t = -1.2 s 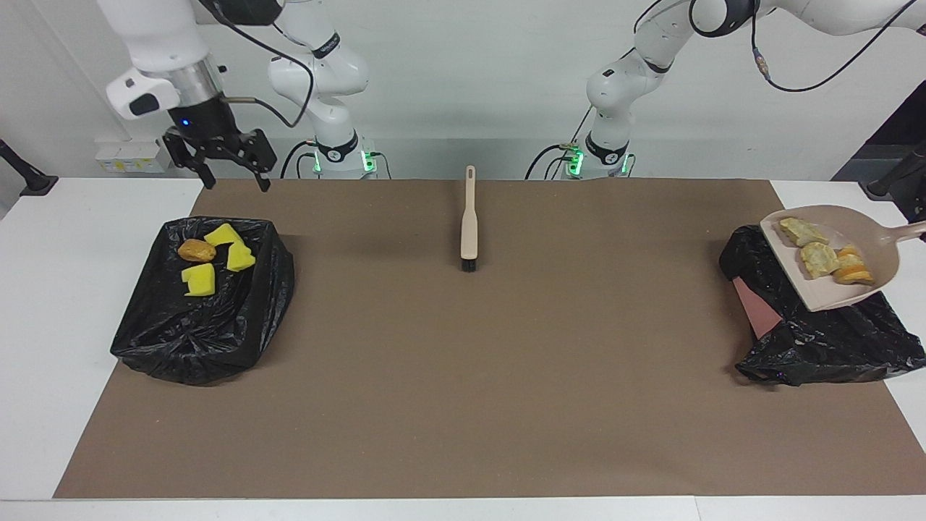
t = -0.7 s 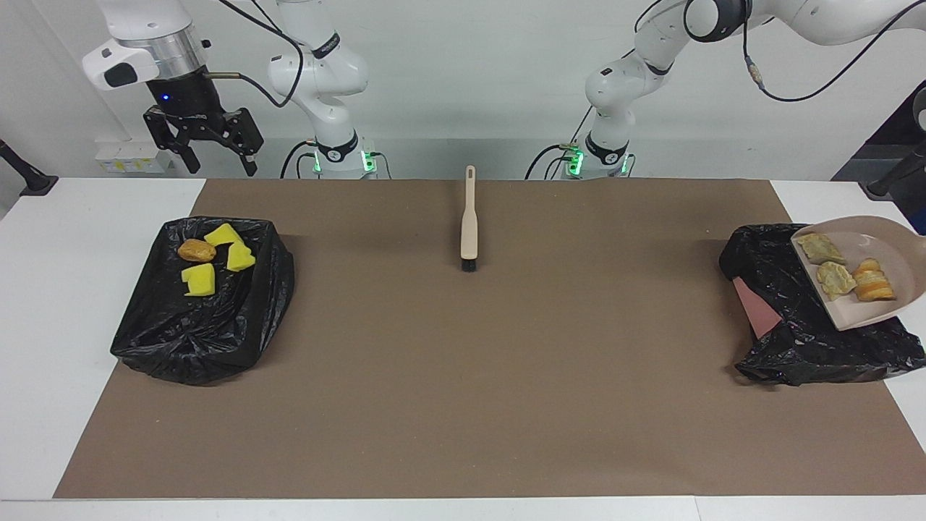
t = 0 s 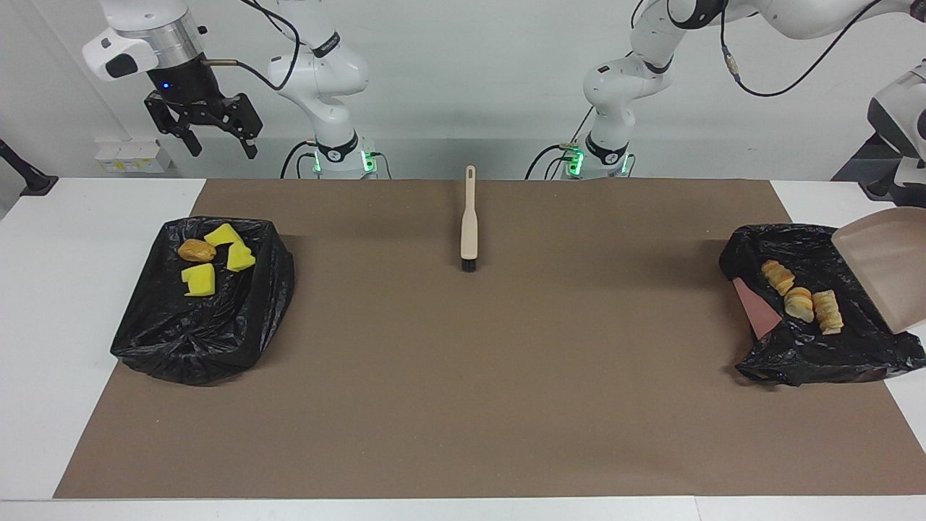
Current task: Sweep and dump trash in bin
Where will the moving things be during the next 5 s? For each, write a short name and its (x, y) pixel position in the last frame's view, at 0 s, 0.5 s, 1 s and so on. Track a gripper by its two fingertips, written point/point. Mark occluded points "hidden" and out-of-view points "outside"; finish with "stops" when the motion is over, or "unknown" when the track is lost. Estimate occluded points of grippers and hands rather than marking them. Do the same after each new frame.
beige dustpan: (897, 265) (881, 266) (852, 276) (790, 291) (700, 300) (608, 310) (546, 334) (512, 350) (497, 354) stops
robot's left gripper: outside outside (921, 207)/outside (837, 223)/(856, 230) (716, 230)/(733, 235) (599, 232)/(614, 234) (537, 262)/(551, 263) (503, 287)/(517, 289) (487, 291)/(502, 292) (495, 291)/(536, 291) (584, 288)/(628, 286)

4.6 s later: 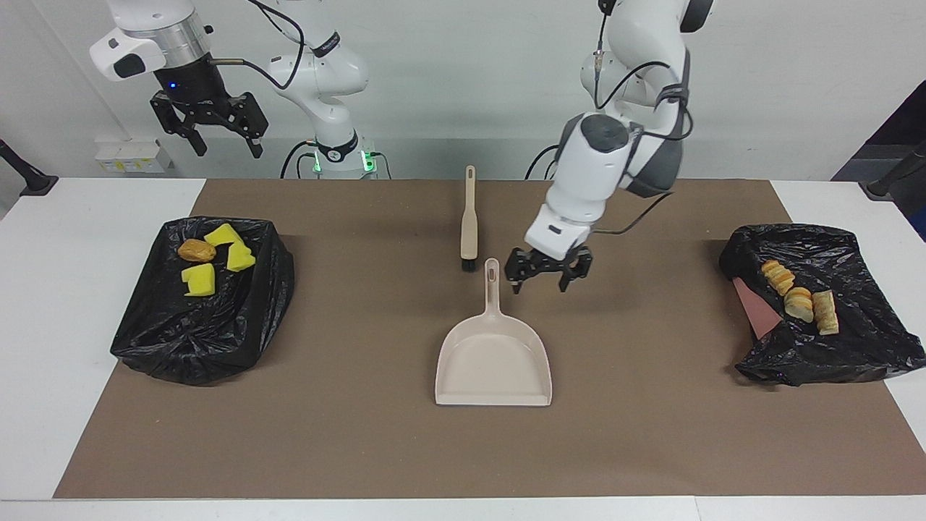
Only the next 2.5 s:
robot's left gripper: (518, 291)/(560, 289) (606, 285)/(651, 284) (676, 263)/(723, 266) (704, 228)/(754, 231) (705, 197)/(756, 200) (704, 189)/(754, 191)

